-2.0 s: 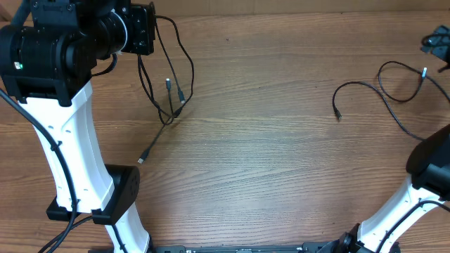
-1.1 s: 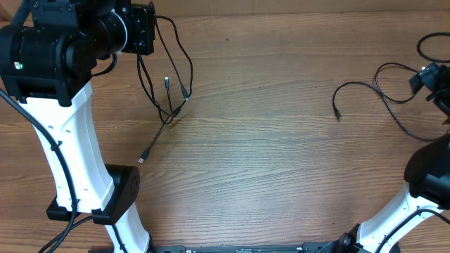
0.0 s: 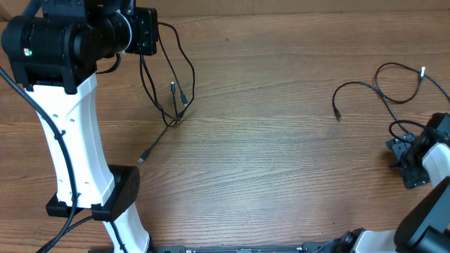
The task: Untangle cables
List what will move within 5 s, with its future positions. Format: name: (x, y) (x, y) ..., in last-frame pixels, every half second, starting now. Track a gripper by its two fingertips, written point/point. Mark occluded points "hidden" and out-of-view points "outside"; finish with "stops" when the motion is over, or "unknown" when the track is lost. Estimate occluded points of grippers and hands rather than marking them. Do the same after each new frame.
black cable with silver plugs: (398, 96) (398, 96) (398, 95) (397, 91) (396, 88) (395, 84) stops
robot's left gripper: (155, 27)/(155, 27) (155, 27)/(155, 27) (155, 27)/(156, 27) (155, 27)/(156, 27) (155, 27)/(156, 27) (156, 27)/(158, 27) (166, 29)/(167, 29) (162, 28)/(163, 28) (164, 29)/(165, 29) stops
robot's right gripper: (394, 151)/(407, 178) (399, 156)/(403, 164) (402, 150)/(405, 156) (408, 136)/(411, 141) (410, 121)/(412, 127) (409, 91)/(412, 96) (415, 86)/(416, 87) (368, 88)/(368, 88) (361, 99)/(362, 100) (358, 106)/(363, 108) (349, 106)/(362, 107)

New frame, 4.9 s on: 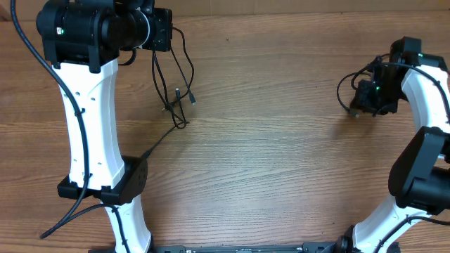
black cable with silver plugs: (395, 82) (395, 82) (395, 82) (395, 82) (395, 82) (398, 81) (408, 75) (426, 86) (427, 103) stops
black cable with large USB plug: (171, 90) (171, 90) (171, 90) (171, 90) (171, 90) (171, 90) (171, 90) (171, 90) (171, 90) (184, 107) (174, 139)
thin black cable with small plugs: (174, 86) (174, 86) (174, 86) (174, 86) (174, 86) (174, 86) (173, 86) (173, 86) (174, 86) (187, 104) (174, 149)
robot's left gripper: (166, 30)/(167, 30) (166, 30)/(167, 30) (166, 30)/(167, 30) (166, 30)/(167, 30) (166, 30)/(167, 30) (166, 30)/(167, 30) (166, 30)/(166, 30) (166, 30)/(167, 30) (167, 30)/(169, 31) (174, 32)/(176, 32) (184, 34)/(187, 35)
robot's right gripper: (350, 107)/(362, 109) (342, 109)/(356, 108) (344, 109)/(362, 107) (344, 110)/(362, 108) (344, 113)/(357, 112) (350, 111)/(350, 111) (370, 78)/(370, 78) outside outside (394, 65)/(423, 84) (331, 68)/(362, 78)

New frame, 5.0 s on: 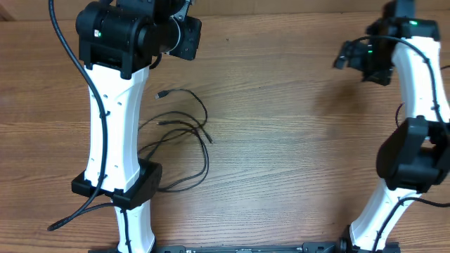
black cable with large USB plug: (174, 139) (174, 139) (174, 139) (174, 139) (174, 139) (174, 139) (174, 139) (176, 136) (178, 127) (184, 115) (174, 71)
thin black cable with small plugs: (174, 149) (174, 149) (174, 149) (174, 149) (174, 149) (174, 149) (174, 149) (175, 147) (176, 141) (180, 131) (167, 81)
robot's left gripper: (184, 34)/(187, 35) (155, 29)/(163, 30) (82, 75)/(105, 78) (91, 148)/(132, 150) (130, 139)/(167, 142) (166, 151)/(192, 127) (185, 153)/(190, 120) (185, 155)/(184, 125) (173, 133)/(173, 132) (195, 86)/(195, 86) (190, 18)/(190, 18)
robot's right gripper: (331, 68)/(362, 78) (298, 73)/(331, 79) (309, 76)/(342, 84) (288, 79)/(322, 84) (284, 81)/(323, 86) (284, 94)/(325, 100) (293, 94)/(334, 104) (295, 93)/(336, 103) (296, 93)/(337, 102) (295, 89)/(336, 100) (293, 90)/(333, 100)

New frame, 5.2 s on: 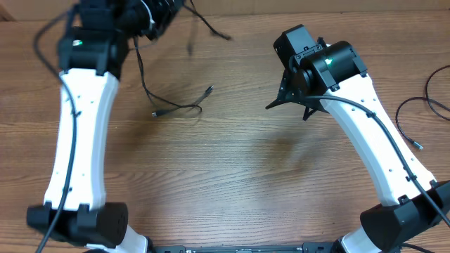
black cable with large USB plug: (170, 56) (161, 41) (161, 47) (157, 45) (154, 45) (156, 43) (169, 39) (169, 39) (169, 47) stops
thin black cable with small plugs: (163, 65) (160, 58) (157, 62) (154, 55) (152, 50) (156, 49) (171, 49) (169, 49) (169, 54) stops
robot's right gripper: (295, 95)/(335, 104) (321, 95)/(360, 109) (281, 93)/(317, 95) (247, 110)/(269, 102) (206, 127)/(219, 108) (185, 137)/(202, 114) (193, 117)/(218, 97) (209, 106)/(236, 87) (205, 101)/(231, 83) (198, 109)/(223, 93) (192, 115)/(215, 98)

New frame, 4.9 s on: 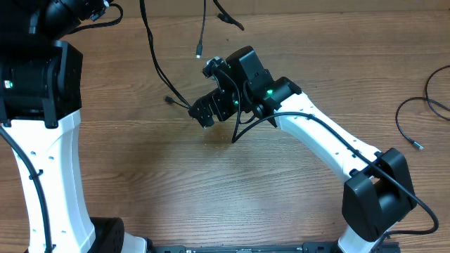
black cable with large USB plug: (170, 49) (170, 49) (170, 50) (180, 48) (204, 34) (207, 37) (259, 112) (269, 115) (271, 116) (271, 115) (291, 97)
thin black cable with small plugs: (169, 55) (169, 55) (169, 56) (177, 56) (179, 65) (233, 80) (253, 95) (260, 100) (260, 99) (260, 99) (262, 90)
robot's left gripper: outside outside outside outside outside outside outside (69, 5)/(69, 5) (84, 7)/(84, 7) (82, 15)/(101, 4) (129, 23)/(154, 17)
robot's right gripper: (192, 114)/(215, 97) (190, 120)/(211, 105) (190, 123)/(195, 119) (213, 115)/(213, 115) (276, 88)/(276, 88) (323, 83)/(323, 83) (379, 88)/(379, 88) (397, 97)/(397, 97) (389, 95)/(389, 95) (388, 95)/(388, 95) (439, 39)/(439, 39)

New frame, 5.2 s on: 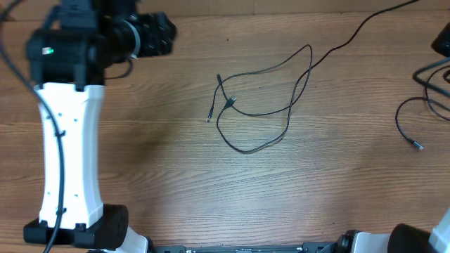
black cable with large USB plug: (304, 86) (310, 85) (320, 86) (320, 90) (300, 94) (286, 96) (285, 97) (286, 97) (287, 96) (287, 93) (295, 72)
thin black cable with small plugs: (263, 86) (266, 91) (271, 97) (271, 102) (265, 106) (262, 111) (262, 112) (263, 114) (263, 112) (262, 107) (238, 87)
robot's left gripper: (156, 40)/(180, 37) (189, 65)/(213, 66) (248, 63)/(276, 73) (279, 72)/(300, 80) (288, 71)/(307, 79) (293, 92)/(307, 96) (296, 99)/(306, 101) (302, 106)/(311, 106) (321, 121)/(321, 121) (272, 87)/(272, 87) (183, 73)/(184, 73)
robot's right gripper: outside outside outside (438, 42)/(438, 42) (390, 59)/(390, 59) (362, 64)/(362, 64) (366, 63)/(366, 63) (365, 61)/(365, 61) (364, 60)/(365, 60) (385, 58)/(385, 58) (440, 54)/(440, 54)

